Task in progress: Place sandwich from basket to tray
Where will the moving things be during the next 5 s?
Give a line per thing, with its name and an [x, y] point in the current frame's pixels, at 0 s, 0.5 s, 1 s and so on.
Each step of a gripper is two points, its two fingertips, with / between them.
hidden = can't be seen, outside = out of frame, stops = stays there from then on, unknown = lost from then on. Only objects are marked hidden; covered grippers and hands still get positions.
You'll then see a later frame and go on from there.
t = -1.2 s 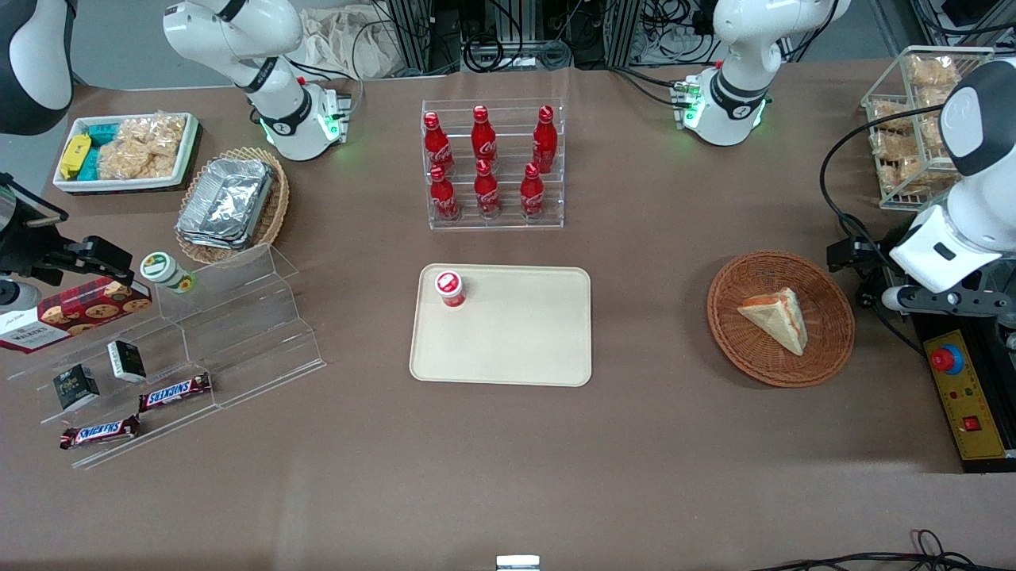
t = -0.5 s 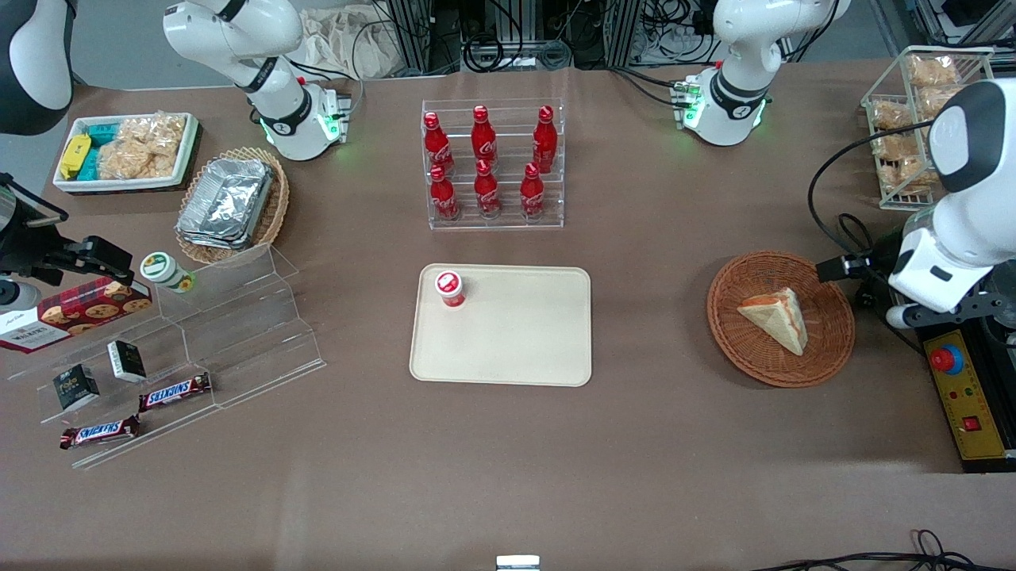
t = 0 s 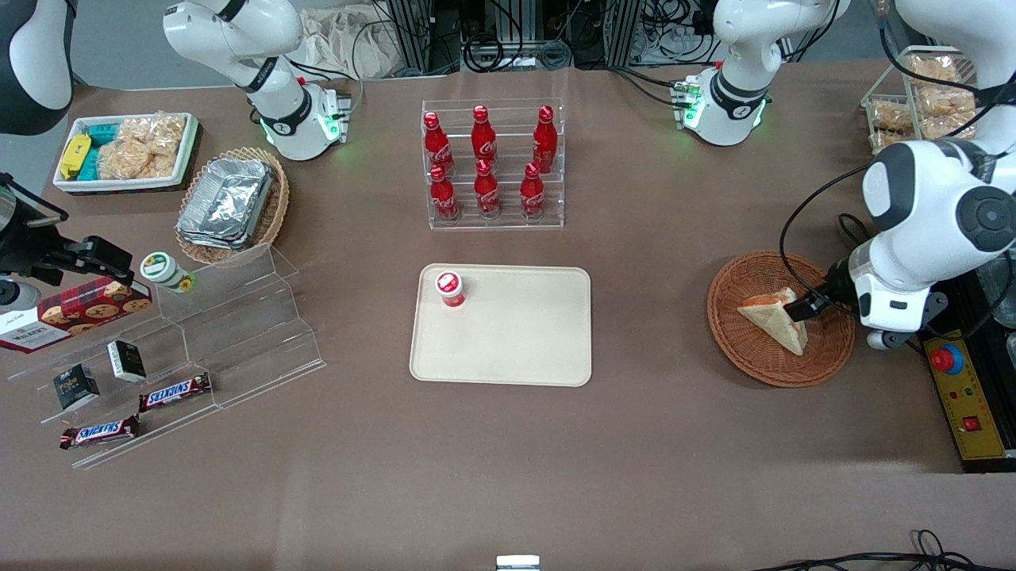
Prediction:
triangular sandwich: [776, 319] [776, 319] [776, 319] [775, 320] [758, 322] [680, 324] [571, 333] [551, 329] stops
gripper: [796, 318]/[830, 290] [783, 316]/[810, 286] [773, 314]/[798, 284] [775, 322]/[790, 296] [766, 318]/[774, 308] [677, 307]/[686, 303] [564, 311]/[573, 309] [551, 317]/[558, 317] [544, 326]/[576, 323] [596, 321]/[645, 311] [682, 275]/[735, 265]

